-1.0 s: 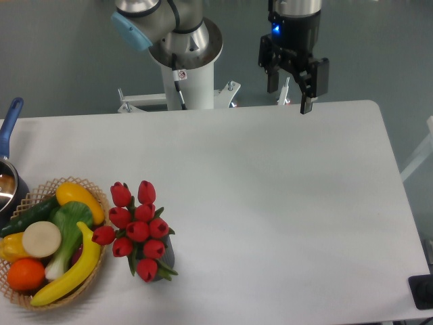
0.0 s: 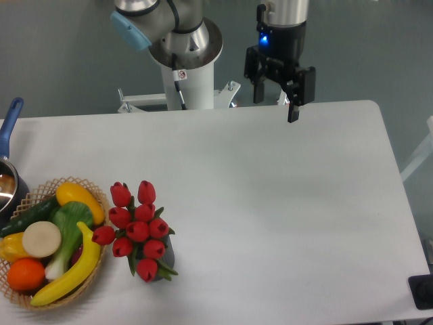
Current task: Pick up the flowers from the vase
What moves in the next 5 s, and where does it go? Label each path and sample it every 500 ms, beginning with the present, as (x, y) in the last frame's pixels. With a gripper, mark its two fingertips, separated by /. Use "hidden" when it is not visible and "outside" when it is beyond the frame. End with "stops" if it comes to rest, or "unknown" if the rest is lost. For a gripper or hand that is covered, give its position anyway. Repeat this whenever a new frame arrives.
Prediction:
gripper: (291, 120)/(259, 102) (274, 134)/(236, 119) (252, 150)/(216, 133) (227, 169)/(194, 147) (200, 195)/(169, 166) (192, 220)/(160, 188) (184, 230)/(154, 198) (177, 238)/(149, 205) (168, 244)/(141, 210) (162, 250)/(136, 215) (154, 252)/(128, 217)

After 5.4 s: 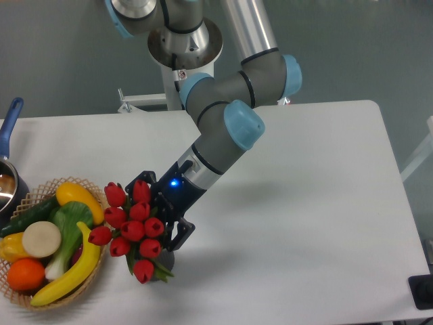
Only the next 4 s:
red tulip bouquet: (133, 230) (125, 229) (121, 228) (125, 223) (132, 211) (141, 201) (149, 188) (158, 172) (164, 163)
gripper: (148, 252)/(124, 216) (140, 247)/(125, 226) (137, 243)/(127, 229) (139, 241)/(128, 226) (142, 230)/(130, 215) (146, 227)/(132, 210) (153, 219)/(137, 202) (149, 204)/(131, 186) (180, 187)/(160, 169)

